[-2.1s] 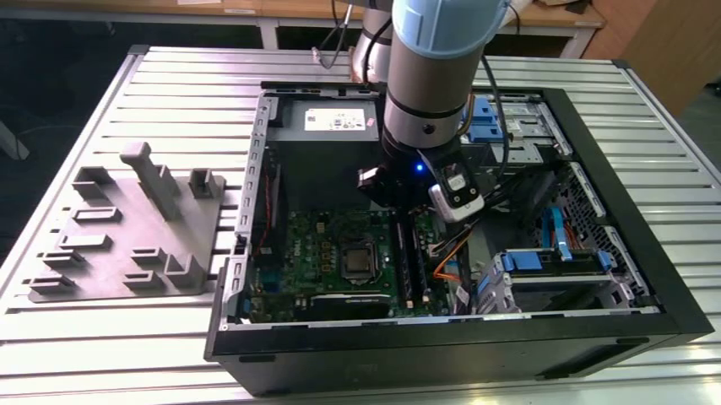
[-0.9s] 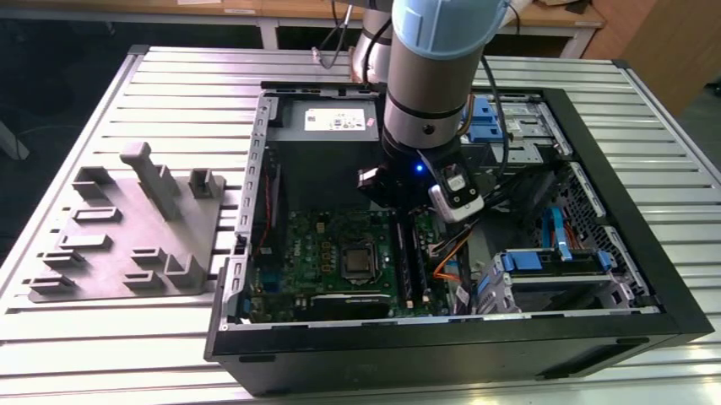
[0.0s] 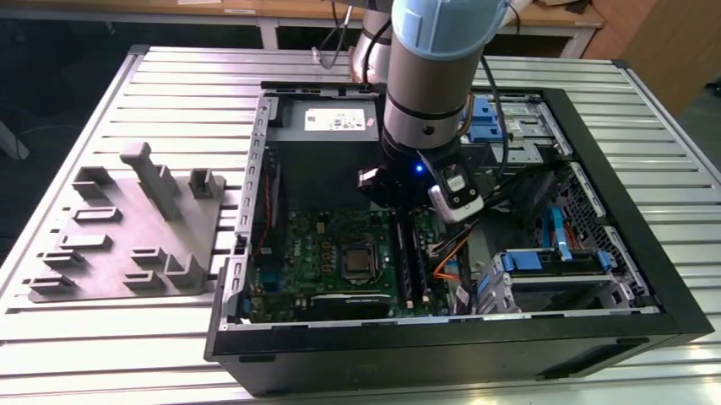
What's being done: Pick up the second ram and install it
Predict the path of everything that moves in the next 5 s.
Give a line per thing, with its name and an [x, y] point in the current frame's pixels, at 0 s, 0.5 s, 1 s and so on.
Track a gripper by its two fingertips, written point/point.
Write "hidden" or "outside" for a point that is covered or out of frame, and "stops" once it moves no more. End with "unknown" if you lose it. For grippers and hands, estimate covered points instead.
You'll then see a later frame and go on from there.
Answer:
gripper: [402, 221]/[402, 221] [403, 218]/[402, 218] [403, 217]/[402, 217] [403, 217]/[403, 217] [403, 220]/[403, 220] [404, 226]/[404, 226] [405, 232]/[405, 232] [406, 239]/[406, 239] [408, 248]/[407, 248] [409, 255]/[408, 255] [410, 260]/[409, 260]

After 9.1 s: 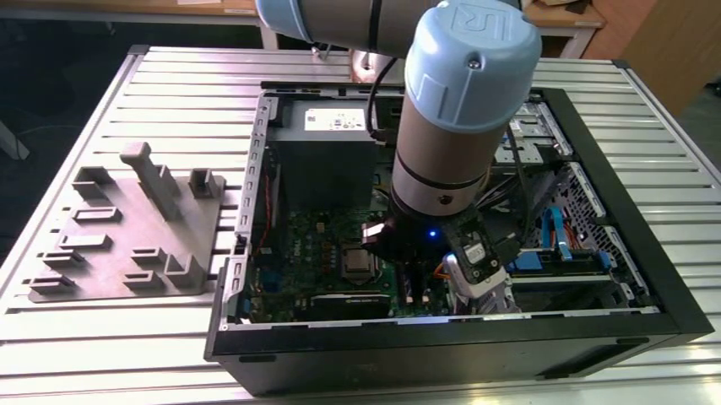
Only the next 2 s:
gripper: [409, 271]/[409, 271] [410, 268]/[410, 268] [412, 262]/[412, 262] [412, 262]/[412, 261] [411, 256]/[411, 256]

